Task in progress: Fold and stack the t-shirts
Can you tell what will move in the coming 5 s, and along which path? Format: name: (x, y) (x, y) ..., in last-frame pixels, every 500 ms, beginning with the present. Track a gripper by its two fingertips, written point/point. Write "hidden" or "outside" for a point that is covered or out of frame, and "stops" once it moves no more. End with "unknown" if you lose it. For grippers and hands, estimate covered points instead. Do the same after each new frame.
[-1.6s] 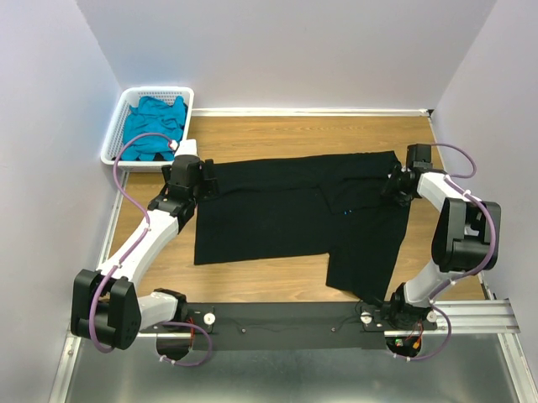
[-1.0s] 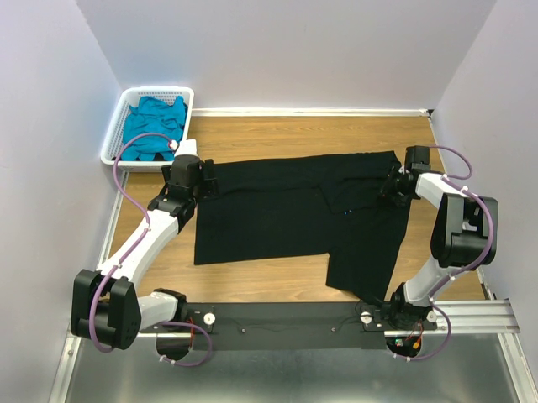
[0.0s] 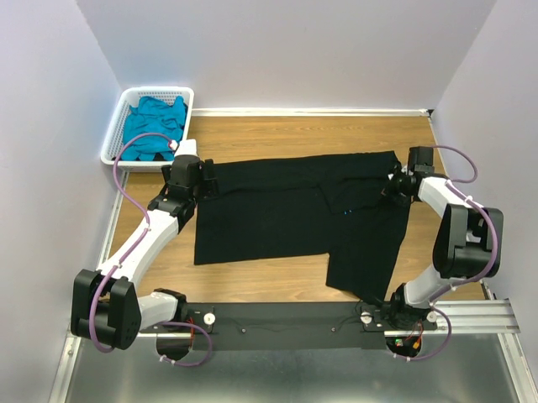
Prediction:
robot's right gripper: (380, 198)/(380, 198) (380, 204)/(380, 204) (381, 207)/(381, 207) (379, 216)/(379, 216) (380, 216)/(380, 216) (379, 217)/(379, 217) (375, 218)/(375, 218) (370, 229)/(372, 232) (341, 199)/(351, 201) (328, 210)/(335, 210) (333, 213)/(333, 213)

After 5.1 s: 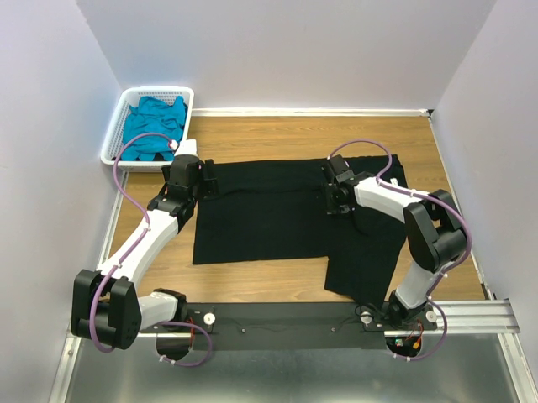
black t-shirt: (312, 217) (312, 217) (312, 217) (312, 217) (312, 217) (328, 208) (335, 204) (335, 204) (335, 202) (335, 196) (335, 196)
robot's left gripper: (185, 185)/(211, 181) (185, 185)/(211, 181) (185, 185)/(211, 182) (195, 170)/(220, 167) (208, 174)/(228, 171) (211, 169)/(229, 166) (210, 163)/(228, 159) (228, 156)/(245, 151) (227, 163)/(242, 158) (225, 152)/(238, 146) (215, 137)/(235, 130)
robot's right gripper: (333, 213)/(333, 213) (326, 206)/(326, 206) (319, 211)/(321, 211) (339, 178)/(351, 181) (373, 182)/(381, 188) (389, 173)/(395, 179) (392, 166)/(399, 172) (392, 146)/(398, 153) (386, 146)/(392, 153) (390, 142)/(395, 150) (402, 130)/(415, 142)

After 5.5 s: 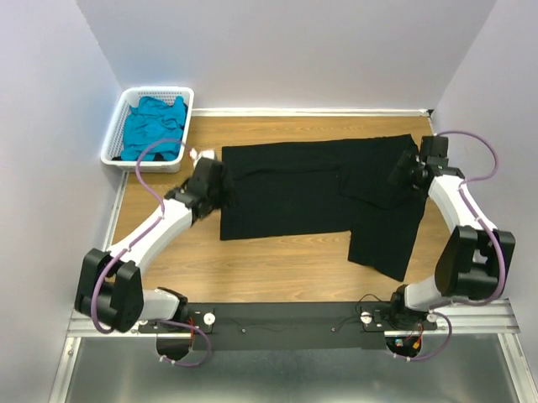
robot's left gripper: (210, 203)/(234, 198) (213, 234)/(229, 231) (216, 235)/(229, 233) (226, 232)/(226, 232) (223, 231)/(223, 231) (219, 227)/(219, 227) (219, 226)/(219, 226) (219, 225)/(219, 225) (218, 224)/(218, 224) (209, 219)/(209, 219) (209, 195)/(209, 195)
robot's right gripper: (389, 182)/(409, 193) (380, 188)/(401, 198) (380, 189)/(401, 198) (384, 188)/(405, 198) (396, 197)/(418, 209) (410, 210)/(424, 221) (412, 215)/(421, 224) (413, 215)/(417, 219) (413, 219)/(413, 219) (419, 221)/(419, 221) (423, 199)/(423, 199)

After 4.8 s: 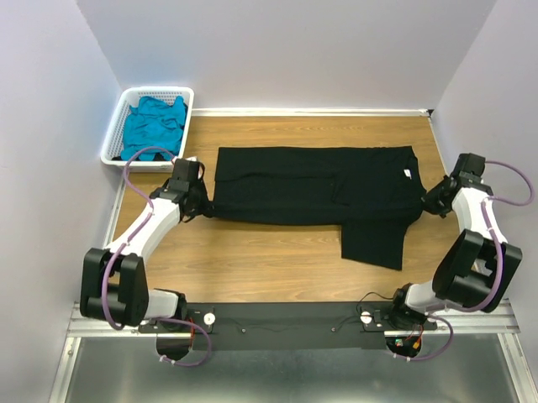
black t-shirt: (326, 194) (331, 181) (331, 180) (331, 179) (331, 179) (331, 179) (331, 179) (331, 179) (328, 176) (326, 173) (324, 172)
robot's left gripper: (207, 209)/(207, 209) (213, 190)/(213, 190) (216, 186)/(216, 186) (218, 183)/(218, 183) (218, 182)/(220, 181) (198, 173)/(221, 166) (196, 189)/(220, 184) (192, 191)/(216, 187) (190, 190)/(214, 185) (189, 191)/(213, 187) (189, 195)/(213, 190)
robot's right gripper: (423, 207)/(423, 207) (424, 189)/(424, 189) (421, 187)/(421, 187) (421, 187)/(421, 187) (419, 187)/(420, 188) (403, 174)/(421, 187) (393, 216)/(410, 228) (389, 227)/(401, 235) (393, 218)/(393, 218) (389, 151)/(389, 151) (382, 145)/(382, 145)

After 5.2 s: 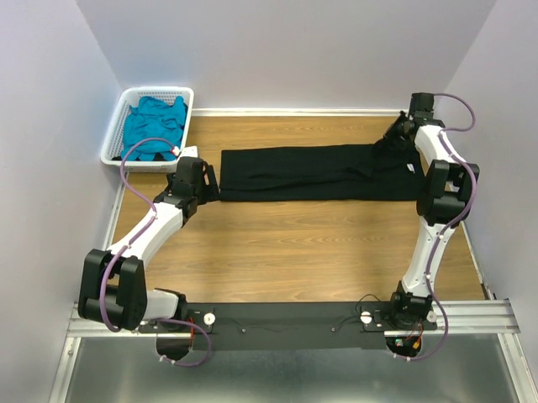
robot's left gripper: (189, 195)/(213, 191) (189, 195)/(213, 191) (224, 190)/(242, 188) (244, 188)/(256, 185) (244, 172)/(255, 169) (226, 168)/(242, 163) (239, 174)/(251, 170) (247, 166)/(254, 164) (230, 175)/(241, 171) (226, 188)/(235, 185) (219, 192)/(225, 189)
robot's right gripper: (381, 141)/(381, 141) (380, 137)/(380, 137) (381, 136)/(381, 136) (381, 137)/(381, 137) (381, 137)/(381, 137) (380, 138)/(380, 138) (379, 139)/(379, 139) (379, 139)/(379, 139) (377, 138)/(381, 143) (395, 156)/(403, 164) (406, 188)/(408, 191)

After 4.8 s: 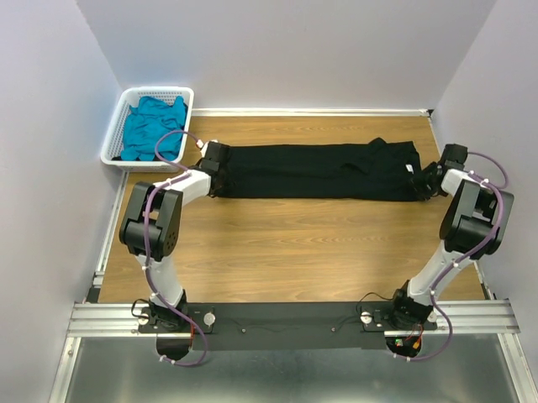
black t-shirt: (324, 171) (317, 190) (314, 201) stops
robot's left gripper: (223, 188)/(230, 186) (213, 210)/(218, 208) (193, 209)/(214, 198) (189, 199)/(212, 193) stops
robot's right gripper: (405, 186)/(409, 192) (410, 208)/(411, 211) (395, 178)/(403, 189) (359, 180)/(366, 188) (353, 185)/(359, 193) (353, 191)/(356, 196) (353, 194)/(353, 194) (357, 186)/(357, 186) (346, 205)/(346, 205) (355, 175)/(371, 186) (374, 166)/(392, 175)

